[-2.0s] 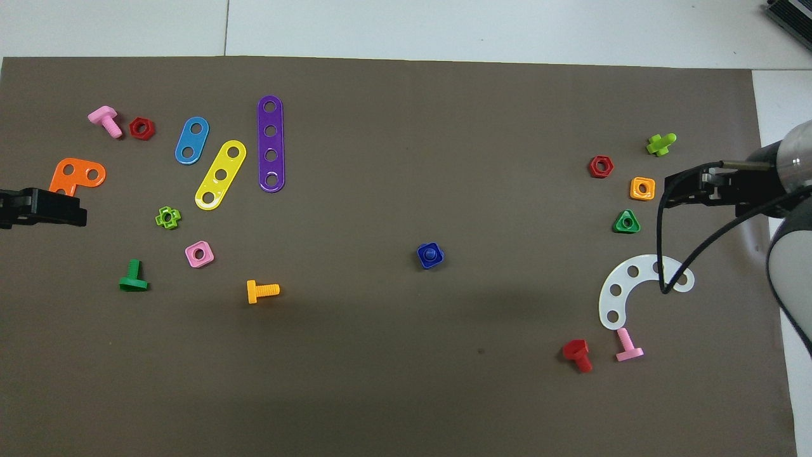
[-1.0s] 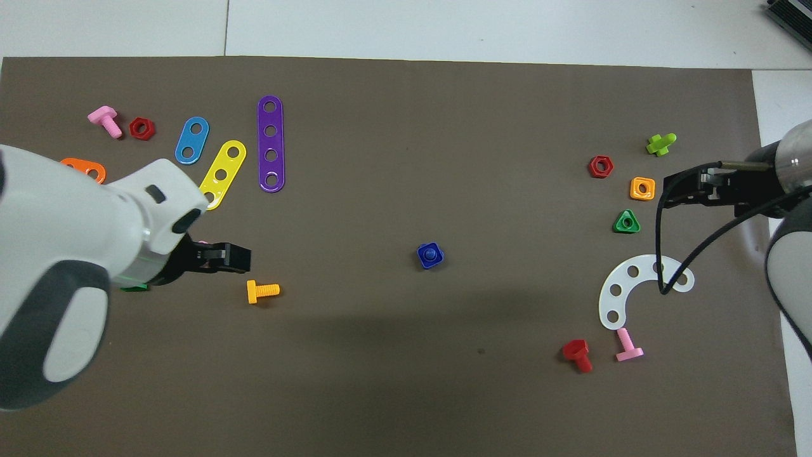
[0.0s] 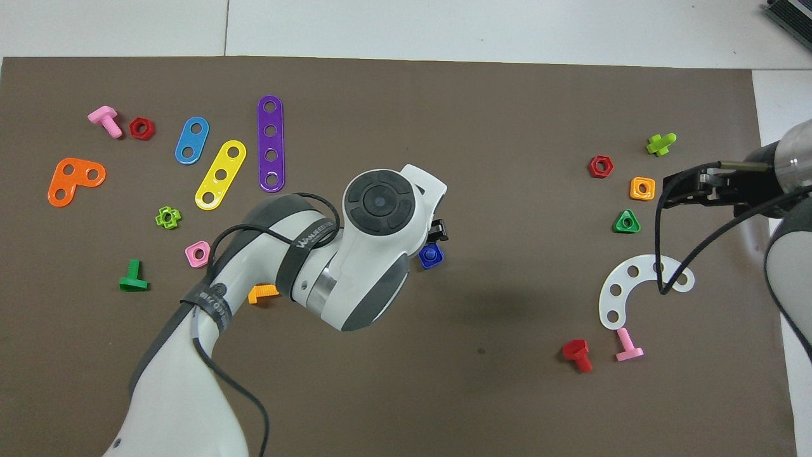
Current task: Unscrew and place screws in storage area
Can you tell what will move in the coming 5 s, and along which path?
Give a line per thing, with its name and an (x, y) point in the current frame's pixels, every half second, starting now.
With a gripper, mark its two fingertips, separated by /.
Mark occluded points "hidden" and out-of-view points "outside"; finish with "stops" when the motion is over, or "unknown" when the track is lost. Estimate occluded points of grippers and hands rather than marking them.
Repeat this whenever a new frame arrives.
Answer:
blue square nut: (430, 255) hidden hidden hidden hidden hidden hidden (317, 218) (259, 216) (260, 235) (260, 235)
robot's left gripper: (427, 238)/(380, 249) (448, 238)/(405, 249) (447, 243)/(407, 254) (443, 245)/(409, 255) (436, 248)/(416, 254) (434, 254)/(413, 261) (392, 217)/(371, 229) (325, 208)/(302, 216) (270, 211)/(247, 211) (269, 228)/(244, 226) (215, 219)/(163, 216)
robot's right gripper: (735, 209)/(667, 201) (736, 209)/(667, 201) (736, 209)/(668, 201) (736, 209)/(668, 201) (736, 209)/(668, 201) (736, 209)/(668, 201) (725, 204)/(658, 197) (638, 218)/(577, 215) (521, 228)/(470, 227) (461, 237)/(422, 237) (442, 248)/(407, 249)

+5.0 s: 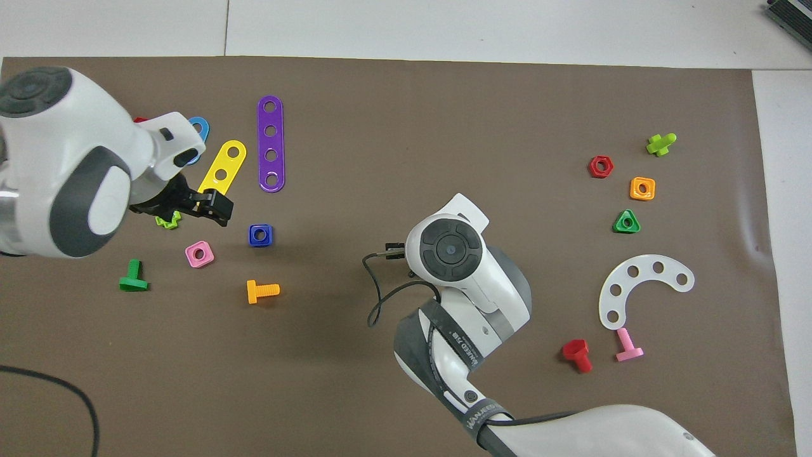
blue triangle-head screw: hidden hidden hidden hidden hidden (531, 232) (561, 226) (576, 223) stops
robot's left gripper: (225, 218)/(174, 214) (101, 270)/(38, 270) (55, 237)/outside (60, 226)/outside (59, 225)/outside (59, 225)/outside (65, 225)/outside (74, 232)/(4, 233) stops
robot's right gripper: (442, 247)/(407, 249) (437, 252)/(414, 254) (436, 255)/(415, 257) (434, 259)/(416, 261) (454, 246)/(444, 246) (559, 221)/(550, 222) (584, 218)/(575, 220) (592, 218)/(571, 223) (639, 203)/(588, 212) (704, 185)/(640, 188) (739, 198)/(667, 194)

